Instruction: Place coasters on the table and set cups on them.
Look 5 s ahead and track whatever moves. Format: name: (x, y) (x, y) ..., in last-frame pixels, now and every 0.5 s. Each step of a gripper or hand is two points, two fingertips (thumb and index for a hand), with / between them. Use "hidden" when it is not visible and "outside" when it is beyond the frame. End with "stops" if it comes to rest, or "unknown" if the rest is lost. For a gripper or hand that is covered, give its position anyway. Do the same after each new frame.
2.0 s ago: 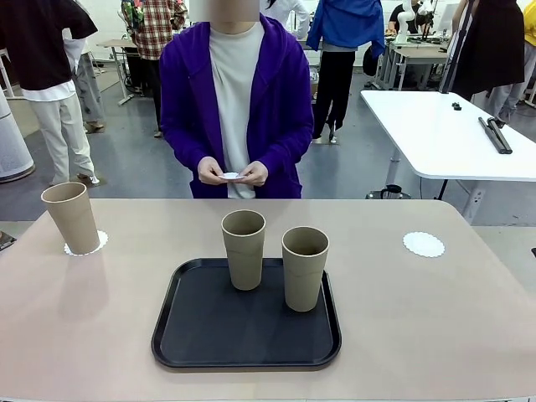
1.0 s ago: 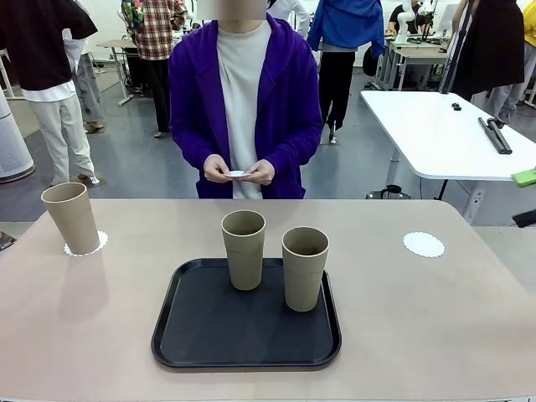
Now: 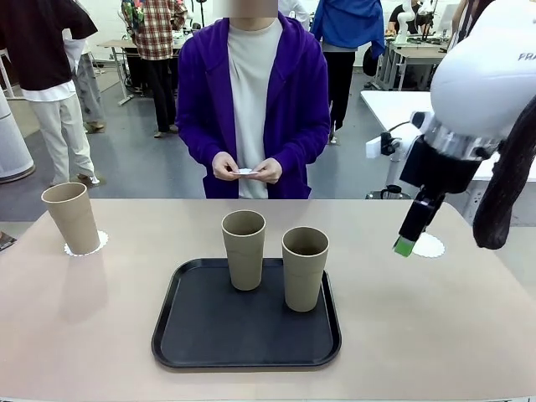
robot's right gripper: (419, 229)/(402, 250) (419, 227)/(402, 248) (393, 210)/(384, 226) (372, 192)/(376, 214) (362, 241)/(371, 265) (363, 244)/(371, 268) (363, 243)/(372, 268) (352, 239)/(357, 266) (339, 255)/(346, 283) (329, 259)/(338, 286) (331, 258)/(339, 285)

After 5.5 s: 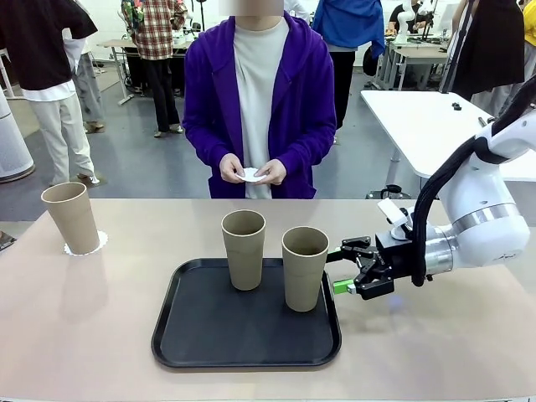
tan cup: (304, 268) (304, 268) (303, 267) (300, 266) (296, 263) (302, 251) (320, 205) (332, 168) (340, 168) (382, 155) (439, 141)
robot's right gripper: (324, 260)/(332, 288) (320, 258)/(326, 285) (309, 265)/(315, 292) (297, 267)/(304, 295) (291, 276)/(294, 286) (295, 261)/(300, 284) (315, 215)/(318, 232) (326, 181)/(327, 199) (326, 185)/(328, 202) (377, 168)/(381, 182) (431, 155)/(432, 165)

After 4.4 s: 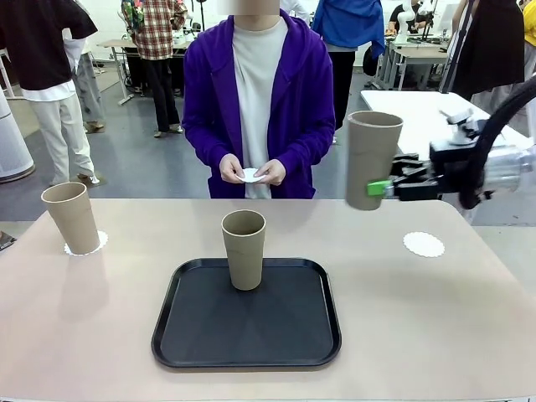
tan cup: (371, 158) (428, 144) (462, 135) (469, 132) (470, 132) (456, 167) (446, 187) (442, 195) (440, 204) (439, 211) (442, 213)
robot's right gripper: (362, 173)/(365, 189) (421, 156)/(423, 167) (461, 147)/(458, 157) (462, 146)/(459, 156) (462, 147)/(459, 157) (449, 181)/(447, 192) (437, 197)/(440, 211) (435, 200)/(439, 215) (434, 202)/(438, 217) (431, 219)/(436, 237) (437, 220)/(443, 238)

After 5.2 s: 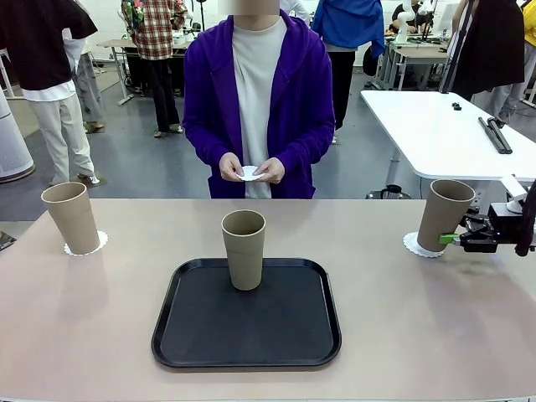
robot's right gripper: (434, 220)/(440, 238) (429, 219)/(434, 235) (428, 221)/(433, 236) (427, 223)/(431, 238) (428, 223)/(433, 240) (428, 232)/(435, 249) (442, 233)/(449, 252) (466, 238)/(471, 255) (492, 229)/(488, 242) (488, 198)/(474, 210) (488, 187)/(463, 195)

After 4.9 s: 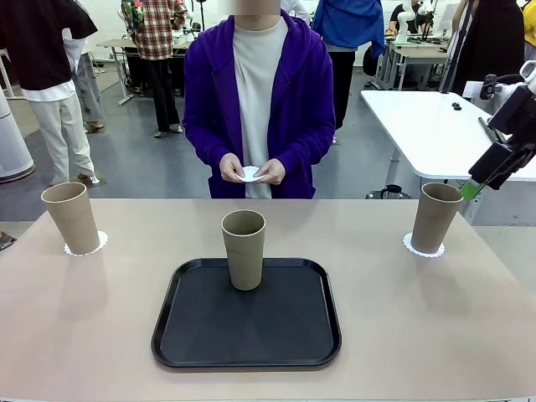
white paper coaster: (250, 173) (250, 173) (250, 173) (250, 173) (251, 173) (251, 173) (251, 173) (251, 174) (253, 179) (258, 203) (263, 226)
hand on the right: (255, 175)/(254, 182) (255, 174)/(254, 181) (255, 174)/(254, 181) (255, 173)/(254, 181) (255, 174)/(254, 181) (255, 174)/(254, 181) (256, 174)/(254, 181) (257, 175)/(254, 181) (261, 177)/(258, 184) (266, 196)/(263, 198) (270, 216)/(267, 213)
robot's right gripper: (490, 187)/(464, 195) (487, 184)/(463, 192) (487, 184)/(463, 193) (498, 188)/(469, 194) (534, 217)/(492, 214) outside outside outside outside stops

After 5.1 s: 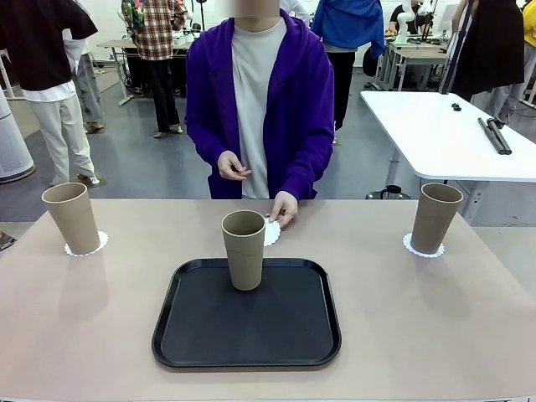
hand on the left: (244, 169)/(250, 172) (245, 169)/(251, 173) (242, 170)/(248, 178) (236, 173)/(241, 181) (239, 176)/(245, 184) (247, 179)/(253, 187) (252, 181)/(254, 191) (254, 189)/(251, 198) (252, 197)/(250, 204) stops
hand on the right: (271, 219)/(268, 216) (260, 188)/(258, 203) (233, 165)/(226, 182) (227, 169)/(221, 188) (231, 172)/(226, 190) (240, 175)/(236, 193) (245, 177)/(240, 194) (245, 183)/(241, 199) (243, 194)/(241, 206) stops
robot's right gripper: outside outside outside outside outside (424, 192)/(394, 183) (387, 223)/(364, 239) (398, 218)/(382, 232) (393, 218)/(378, 233) (341, 203)/(336, 226) (323, 184)/(325, 207)

